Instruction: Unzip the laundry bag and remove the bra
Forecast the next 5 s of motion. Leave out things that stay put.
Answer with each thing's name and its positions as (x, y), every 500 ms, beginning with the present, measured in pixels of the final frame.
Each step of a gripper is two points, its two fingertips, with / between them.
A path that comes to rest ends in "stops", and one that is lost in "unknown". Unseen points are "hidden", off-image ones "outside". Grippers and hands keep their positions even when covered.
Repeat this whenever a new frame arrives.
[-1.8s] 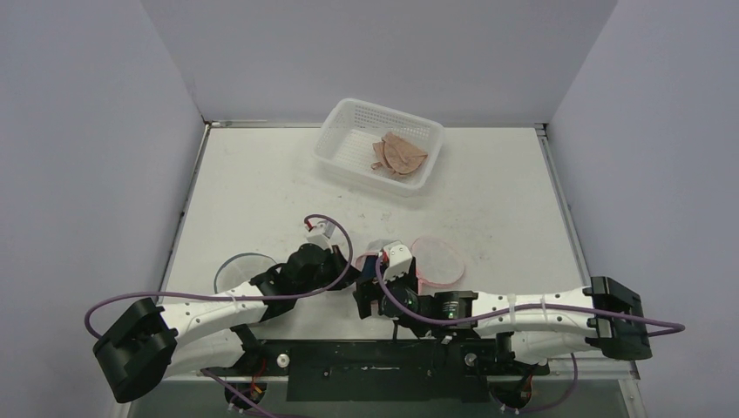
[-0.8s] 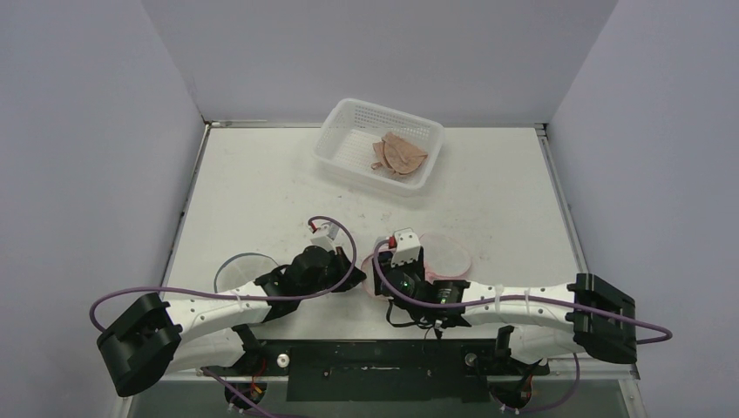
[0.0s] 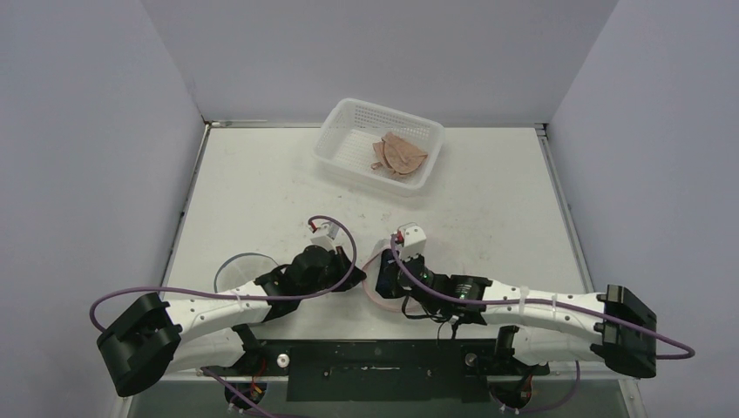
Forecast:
navy blue bra: (390, 275) (391, 266) (391, 257) (391, 240) (396, 211) (404, 184) (415, 144) (413, 128) (402, 122) (385, 115) (369, 125)
robot's left gripper: (364, 274)/(365, 274) (365, 268)/(366, 268) (364, 267)/(365, 267) (364, 268)/(365, 268) (360, 265)/(362, 265) (341, 261)/(351, 259) (332, 264)/(344, 262) (326, 264)/(338, 261) stops
robot's right gripper: (386, 269)/(390, 268) (385, 269)/(388, 267) (389, 260)/(392, 258) (392, 239)/(394, 237) (399, 201)/(402, 198) (406, 170)/(410, 168) (419, 116)/(424, 116) (422, 70)/(427, 70) (403, 69)/(407, 69) (365, 86)/(369, 85) (352, 124)/(355, 122)

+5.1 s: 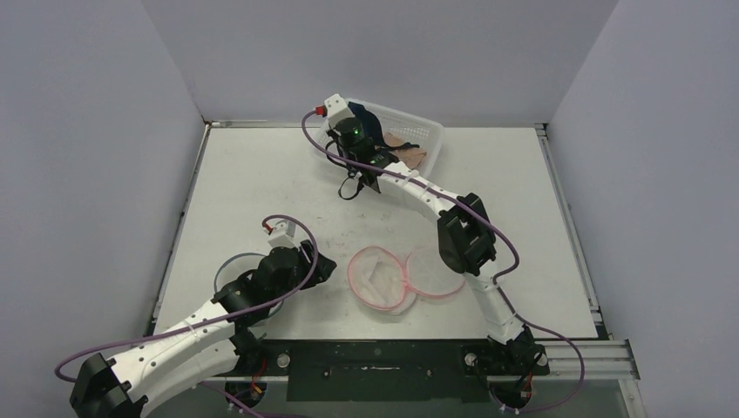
pink-trimmed mesh laundry bag: (405, 277) (405, 277) (405, 277) (405, 277) (405, 277) (405, 277) (405, 277) (405, 276) (404, 275) (404, 269) (403, 235)
navy blue bra: (365, 129) (364, 136) (364, 143) (357, 147) stops
robot's left gripper: (321, 267)/(333, 263) (321, 270)/(334, 266) (322, 271)/(334, 267) (318, 260)/(343, 253) (336, 266)/(360, 262) (345, 271)/(364, 266) (349, 277)/(361, 272) (349, 275)/(364, 270) (347, 278)/(360, 273) (349, 279)/(350, 278) (358, 233)/(360, 233)
robot's right gripper: (349, 131)/(353, 129) (342, 143)/(349, 138) (323, 155)/(344, 141) (352, 128)/(384, 118) (412, 228)/(440, 223) (439, 253)/(463, 262) (444, 279)/(465, 297) (435, 272)/(449, 286) (442, 270)/(448, 275) (445, 266)/(448, 267) (447, 215)/(450, 215)

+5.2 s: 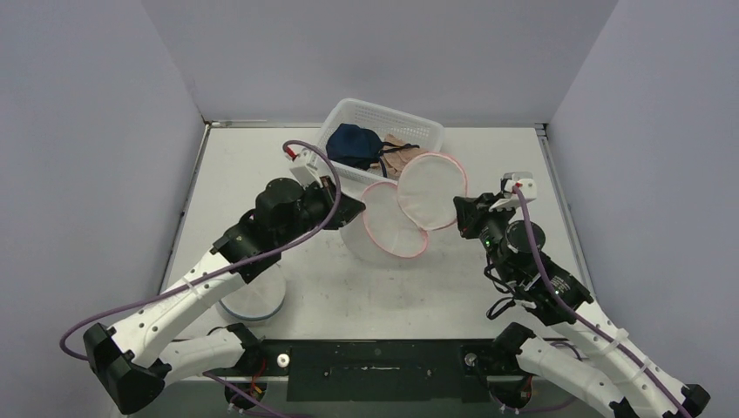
pink-trimmed mesh laundry bag: (403, 209) (406, 234) (406, 256) (400, 266) (397, 268) (394, 268) (393, 267) (392, 262) (399, 236) (406, 236) (406, 246)
robot's left gripper: (362, 205)/(364, 205) (370, 224)/(371, 224) (354, 246)/(356, 246) (346, 252)/(347, 253) (338, 253)/(340, 254) (335, 253)/(336, 253) (334, 252)/(336, 252) (333, 252)/(335, 252) (344, 227)/(346, 227) (357, 224)/(359, 224) (359, 232)/(360, 232)
robot's right gripper: (456, 197)/(459, 197) (471, 200)/(474, 200) (450, 252)/(453, 253) (431, 256)/(456, 264) (433, 267)/(454, 283) (431, 251)/(447, 269) (433, 242)/(446, 256) (443, 248)/(445, 250) (452, 203)/(455, 204) (468, 195)/(472, 195) (457, 202)/(462, 202)

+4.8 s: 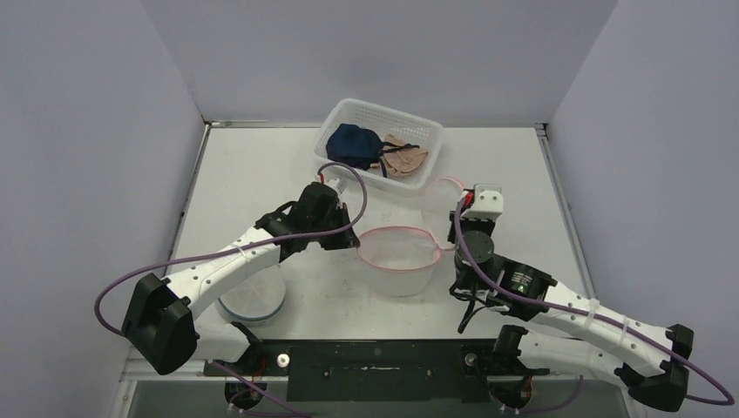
pink-trimmed mesh laundry bag: (409, 245) (402, 248) (397, 251) (395, 254) (394, 257) (402, 266) (410, 275) (411, 274) (407, 257) (412, 251) (419, 261)
robot's left gripper: (357, 243)/(359, 242) (356, 235)/(358, 234) (348, 234)/(368, 230) (379, 217)/(402, 199) (401, 218)/(433, 199) (415, 225)/(422, 220) (408, 220)/(410, 219) (389, 249)/(390, 248) (394, 217)/(395, 218) (393, 243)/(393, 244) (403, 249)/(403, 249)
robot's right gripper: (463, 202)/(467, 203) (449, 209)/(453, 208) (439, 215)/(443, 214) (432, 221)/(436, 220) (429, 225)/(433, 224) (425, 230)/(428, 229) (407, 239)/(444, 226) (432, 213)/(461, 216) (432, 238)/(454, 243) (442, 240)/(462, 246) (445, 249)/(466, 256)

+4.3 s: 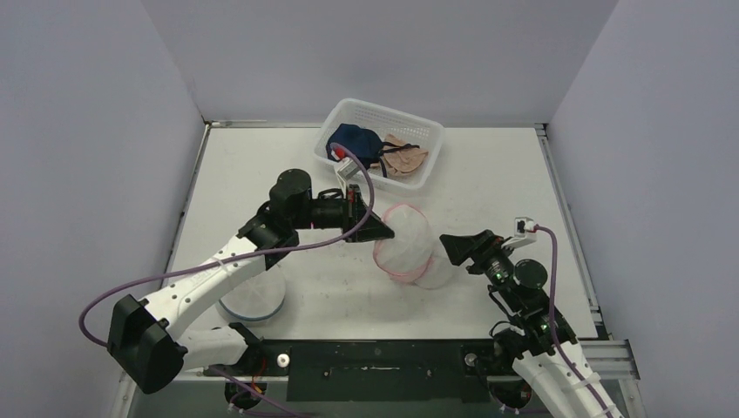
pink-trimmed mesh laundry bag: (410, 248) (417, 257) (424, 267) (431, 276) (440, 282) (436, 283) (435, 284) (430, 282) (426, 281) (421, 279) (415, 275)
robot's left gripper: (393, 231)/(394, 232) (396, 254)/(396, 255) (423, 245)/(423, 246) (420, 254)/(421, 255) (419, 264)/(423, 264) (398, 265)/(414, 268) (398, 279)/(411, 283) (410, 290)/(417, 292) (405, 292)/(416, 296) (363, 285)/(384, 284) (354, 294)/(375, 292)
robot's right gripper: (442, 236)/(461, 240) (444, 247)/(465, 253) (450, 251)/(471, 257) (457, 248)/(478, 255) (457, 248)/(478, 255) (452, 250)/(474, 258) (451, 264)/(474, 278) (444, 280)/(459, 293) (442, 272)/(454, 286) (443, 265)/(462, 274) (425, 281)/(439, 282)

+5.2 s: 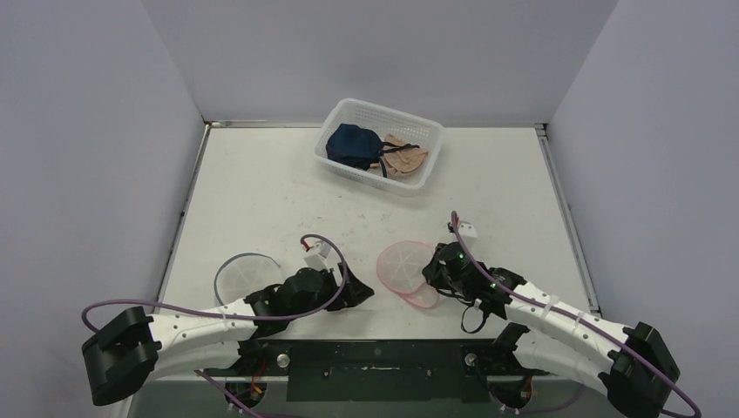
pink-trimmed mesh laundry bag: (412, 272) (396, 263) (380, 254) (386, 268) (389, 273) (391, 273) (396, 270) (396, 270) (396, 269) (405, 265) (414, 261)
robot's left gripper: (352, 293)/(372, 290) (333, 282)/(351, 275) (321, 282)/(339, 273) (328, 287)/(346, 278) (335, 283)/(353, 277) (370, 265)/(377, 263) (375, 279)/(379, 278) (375, 270)/(381, 269) (350, 272)/(361, 270) (343, 279)/(354, 277) (339, 280)/(350, 278)
robot's right gripper: (425, 271)/(428, 272) (403, 247)/(405, 248) (399, 250)/(401, 251) (407, 274)/(409, 274) (411, 275)/(433, 275) (402, 264)/(406, 264) (410, 279)/(414, 279) (410, 269)/(427, 269) (407, 273)/(432, 275) (407, 277)/(423, 280) (422, 275)/(426, 276)

